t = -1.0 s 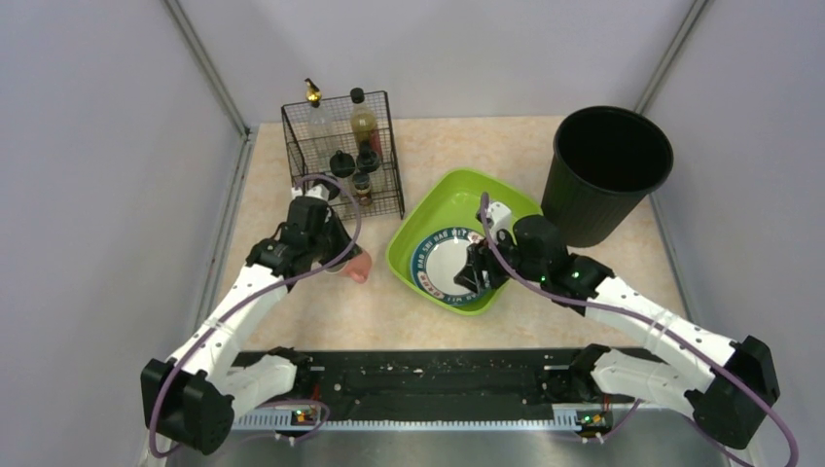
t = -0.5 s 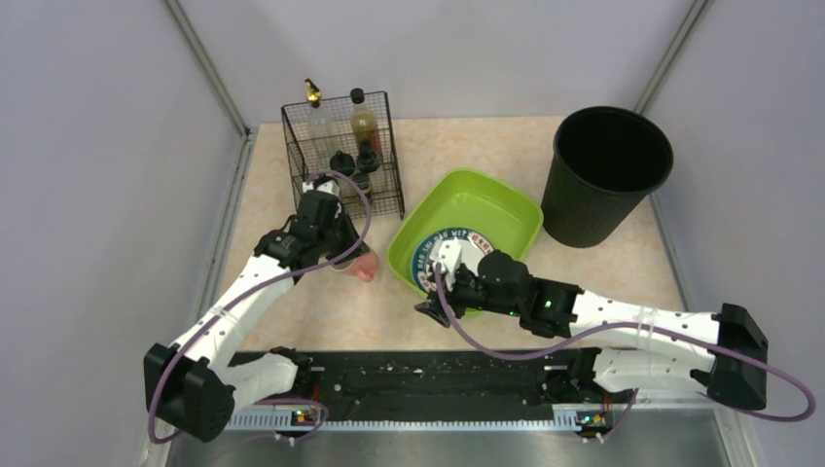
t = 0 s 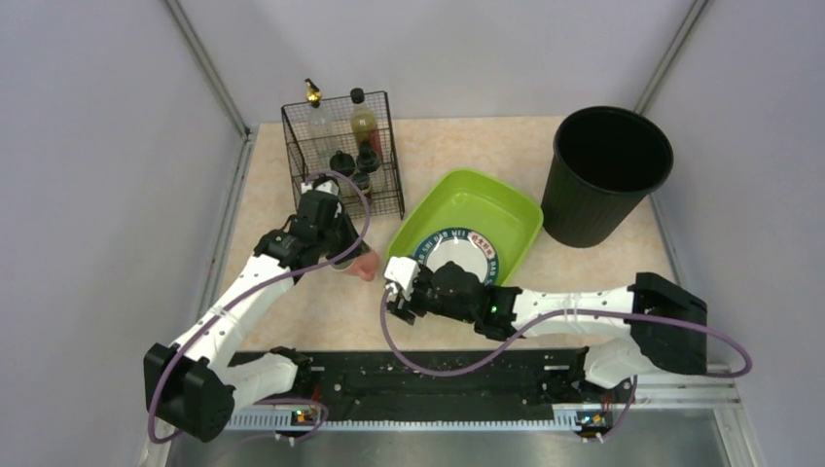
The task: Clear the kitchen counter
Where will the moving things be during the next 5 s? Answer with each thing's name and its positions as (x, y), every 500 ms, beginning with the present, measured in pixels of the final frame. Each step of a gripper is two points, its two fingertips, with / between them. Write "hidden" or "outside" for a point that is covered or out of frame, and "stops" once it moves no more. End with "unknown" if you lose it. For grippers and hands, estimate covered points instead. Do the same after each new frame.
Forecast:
pink mug: (357, 261) (357, 261) (358, 260) (359, 258) (359, 257) (366, 254) (384, 231) (439, 193) (456, 184) (459, 185) (463, 189)
robot's left gripper: (364, 249)/(367, 248) (365, 249)/(368, 248) (366, 252)/(368, 251) (367, 247)/(369, 246) (359, 245)/(364, 243) (348, 247)/(358, 244) (318, 238)/(333, 233) (326, 243)/(341, 238) (334, 242)/(348, 238) (337, 247)/(359, 241) (337, 244)/(361, 238)
robot's right gripper: (383, 301)/(393, 275) (366, 289)/(376, 265) (360, 279)/(366, 264) (361, 271)/(363, 267) (358, 269)/(360, 265) (364, 267)/(366, 263) (380, 243)/(383, 239) (448, 186)/(452, 183) (466, 175)/(469, 173) (460, 180)/(463, 178) (465, 182)/(468, 180)

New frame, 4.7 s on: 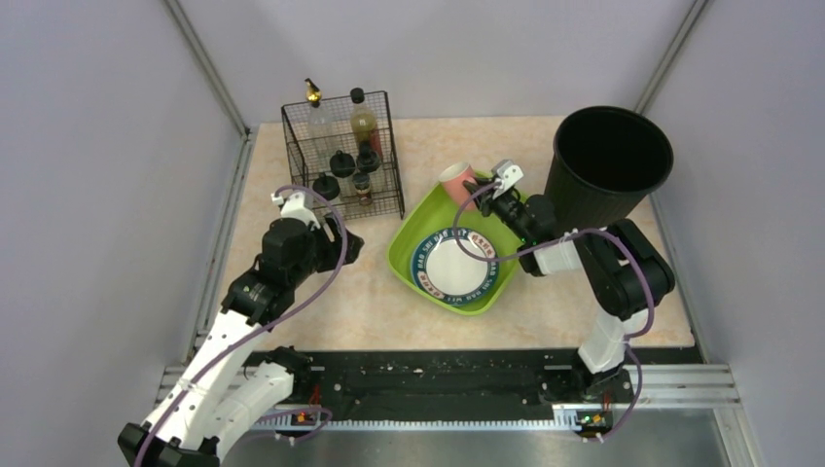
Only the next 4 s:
pink mug: (462, 186) (464, 191) (466, 197) (473, 204) (483, 209) stops
robot's left gripper: (337, 246)/(361, 240) (337, 244)/(361, 239) (337, 245)/(360, 239) (338, 245)/(361, 240) (337, 245)/(360, 241) (336, 248)/(359, 244) (333, 247)/(361, 242) (330, 241)/(360, 238) (317, 238)/(351, 238)
robot's right gripper: (466, 179)/(469, 177) (466, 187)/(469, 185) (473, 192)/(476, 190) (478, 194)/(487, 188) (482, 204)/(493, 197) (482, 195)/(496, 188) (477, 208)/(510, 187) (501, 226)/(537, 212) (524, 229)/(564, 225)

